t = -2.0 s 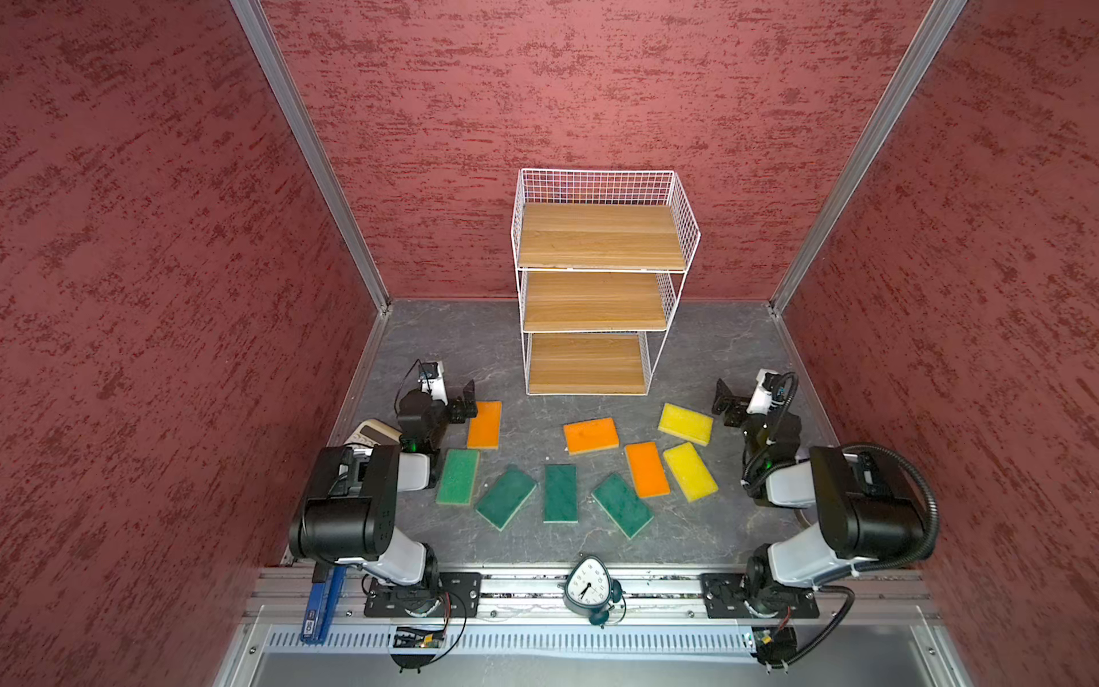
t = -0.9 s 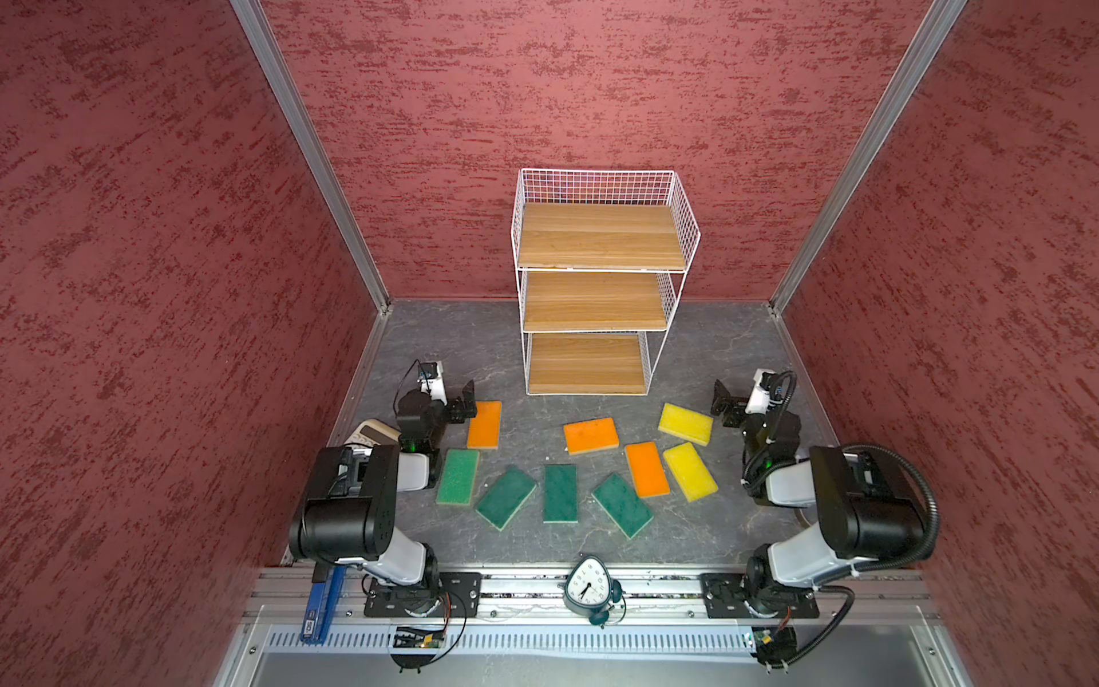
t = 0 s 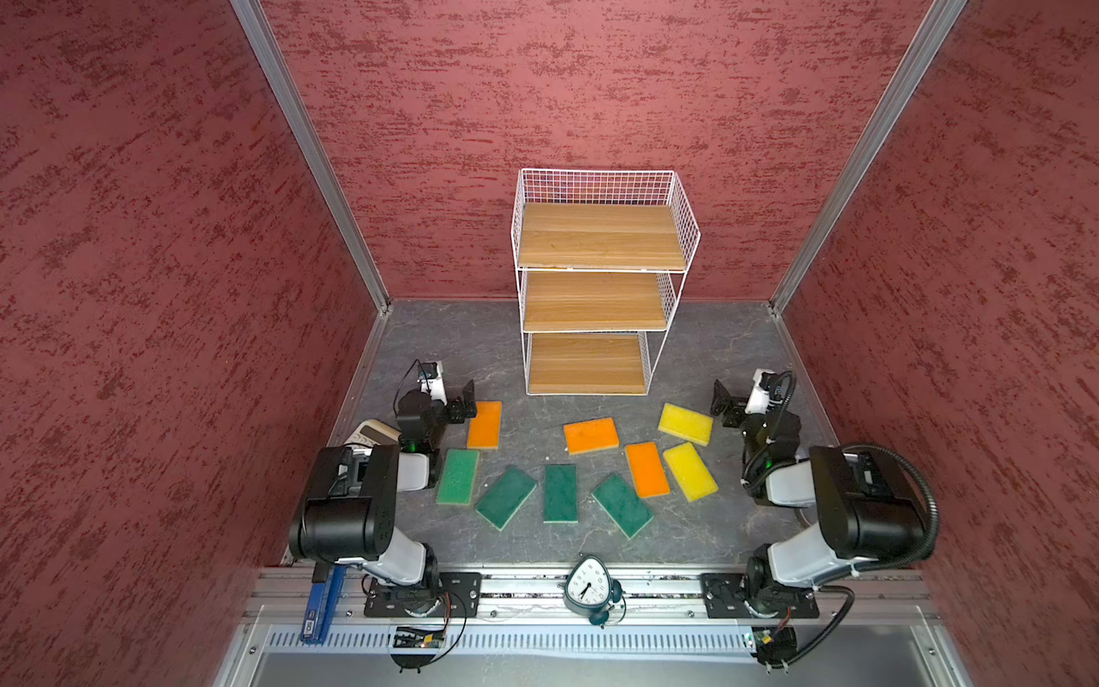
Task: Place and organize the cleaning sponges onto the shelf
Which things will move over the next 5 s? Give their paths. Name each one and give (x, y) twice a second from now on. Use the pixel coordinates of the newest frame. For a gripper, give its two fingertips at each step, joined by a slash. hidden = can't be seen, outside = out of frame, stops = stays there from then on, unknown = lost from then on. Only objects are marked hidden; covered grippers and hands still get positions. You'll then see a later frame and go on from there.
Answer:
robot's left gripper: (433, 383)/(472, 382) (415, 368)/(458, 362) (413, 375)/(459, 362) (423, 401)/(469, 387) (432, 413)/(479, 400) (438, 422)/(478, 412) (443, 423)/(476, 414) (441, 426)/(475, 416) (447, 424)/(482, 414) (451, 423)/(488, 412) (458, 426)/(494, 416)
robot's right gripper: (717, 381)/(757, 386) (732, 366)/(774, 375) (748, 351)/(788, 369) (709, 380)/(750, 396) (697, 405)/(735, 418) (681, 425)/(708, 432) (679, 423)/(692, 427) (682, 407)/(693, 412) (689, 394)/(707, 404) (706, 381)/(736, 396) (718, 386)/(741, 399)

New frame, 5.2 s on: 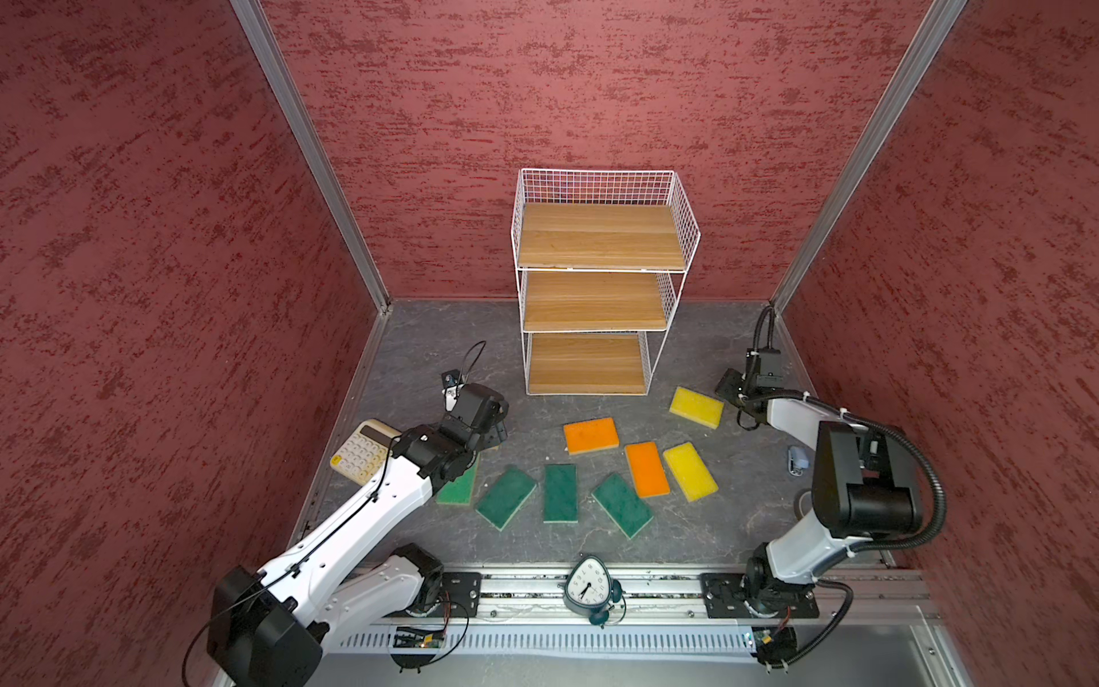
robot's left gripper: (458, 428)/(494, 418) (461, 431)/(497, 421) (460, 432)/(496, 422) (455, 434)/(491, 422) (453, 439)/(490, 427) (452, 443)/(492, 431) (455, 444)/(500, 434) (456, 441)/(502, 434) stops
robot's right gripper: (721, 382)/(741, 394) (714, 382)/(726, 390) (712, 390)/(722, 397) (710, 404)/(720, 412) (702, 398)/(724, 414) (678, 408)/(709, 416) (680, 399)/(716, 400) (675, 421)/(709, 414) stops

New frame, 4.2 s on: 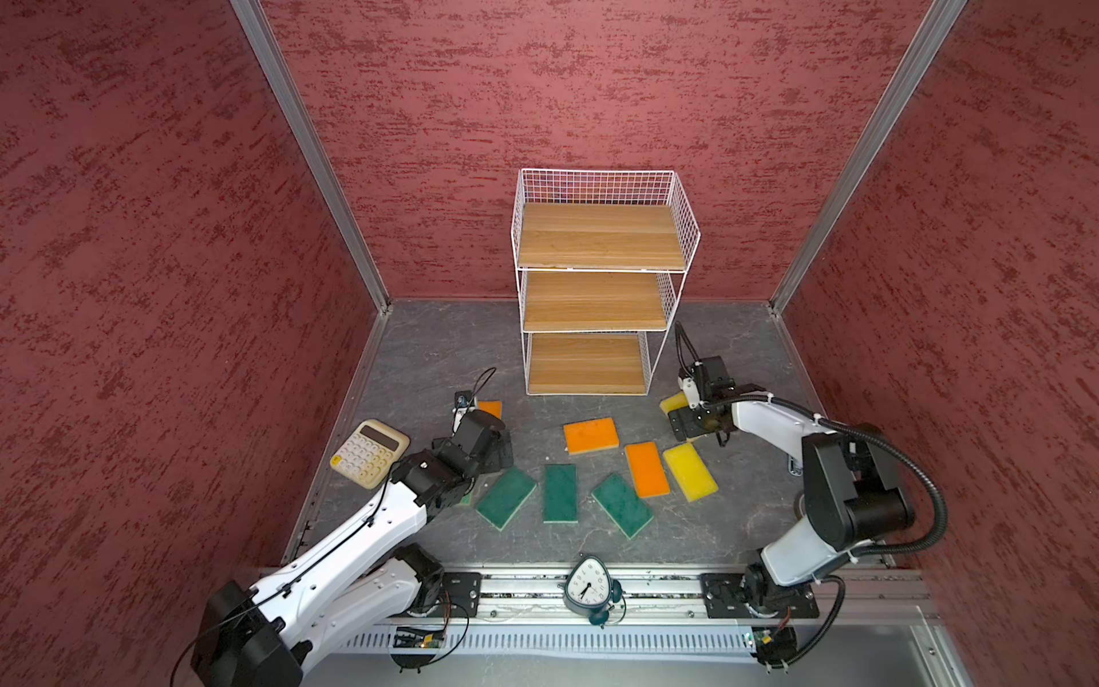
yellow sponge: (687, 414) (688, 411) (689, 409) (694, 395) (702, 357) (687, 329) (665, 273) (643, 228) (636, 212) stops
robot's left gripper: (459, 444)/(504, 440) (459, 445)/(504, 441) (460, 443)/(506, 439) (462, 432)/(508, 428) (465, 420)/(511, 416) (463, 414)/(510, 410) (463, 391)/(512, 387) (456, 387)/(506, 383) stops
robot's right gripper: (675, 429)/(710, 419) (672, 427)/(705, 417) (679, 426)/(701, 420) (688, 406)/(710, 402) (690, 364)/(712, 361) (676, 349)/(700, 343) (655, 289)/(677, 281) (623, 229)/(645, 227) (629, 220)/(654, 220) (635, 224)/(661, 226) (634, 223)/(662, 226)

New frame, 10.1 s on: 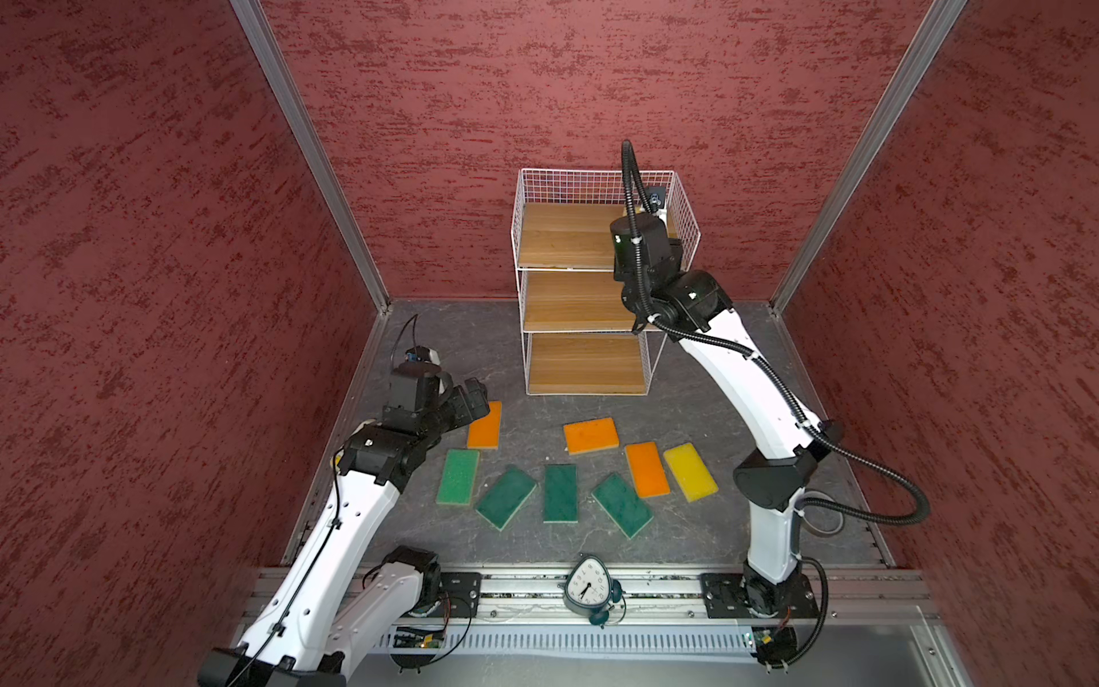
robot's right gripper: (638, 240)/(669, 242) (633, 243)/(669, 245) (638, 238)/(684, 239) (638, 248)/(674, 248) (659, 262)/(689, 260) (665, 262)/(665, 262) (653, 259)/(653, 259) (654, 256)/(654, 256) (656, 256)/(656, 256) (655, 253)/(656, 253) (645, 251)/(646, 251)

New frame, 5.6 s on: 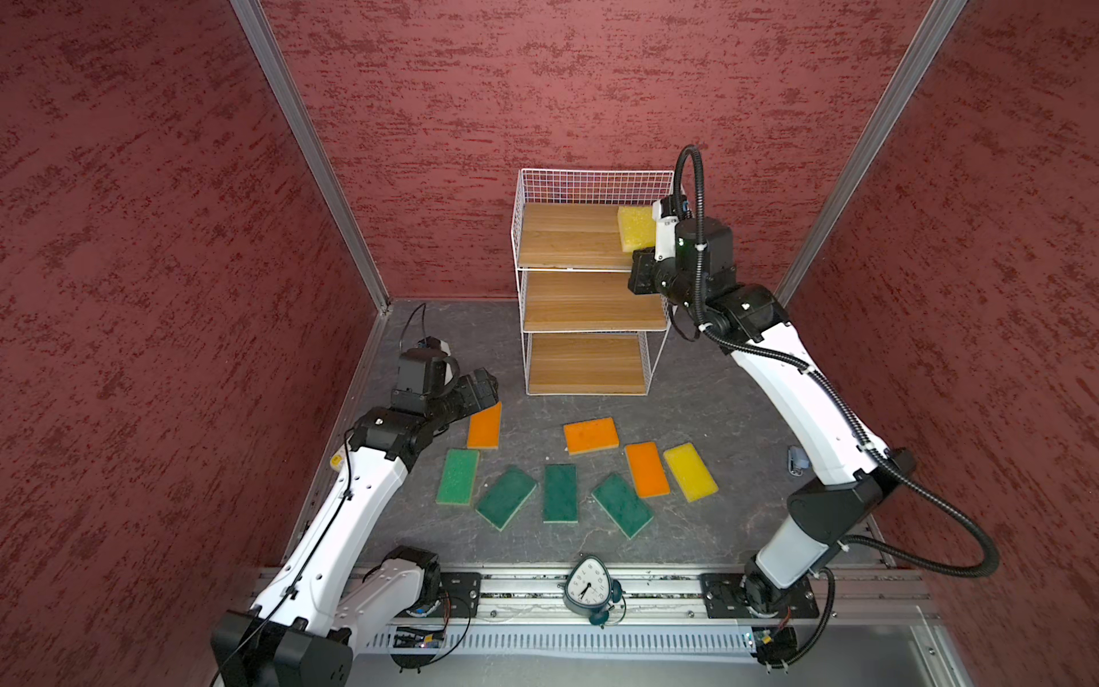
dark green sponge: (505, 496) (505, 496) (505, 496) (505, 496) (505, 496) (505, 496) (505, 496) (507, 496) (520, 493) (532, 493) (532, 495)
robot's left gripper: (455, 397)/(495, 381) (457, 402)/(502, 394) (458, 421)/(504, 417) (469, 435)/(515, 434) (481, 448)/(526, 447) (480, 486)/(525, 484) (476, 505)/(521, 504) (478, 508)/(522, 511) (502, 507)/(546, 513) (503, 509)/(547, 515) (510, 503)/(550, 511)
robot's right gripper: (639, 254)/(639, 254) (677, 278)/(710, 275) (684, 321)/(725, 323) (699, 358)/(737, 369) (705, 361)/(738, 382) (707, 363)/(738, 387) (706, 364)/(738, 388) (702, 363)/(733, 385) (698, 368)/(728, 390) stops

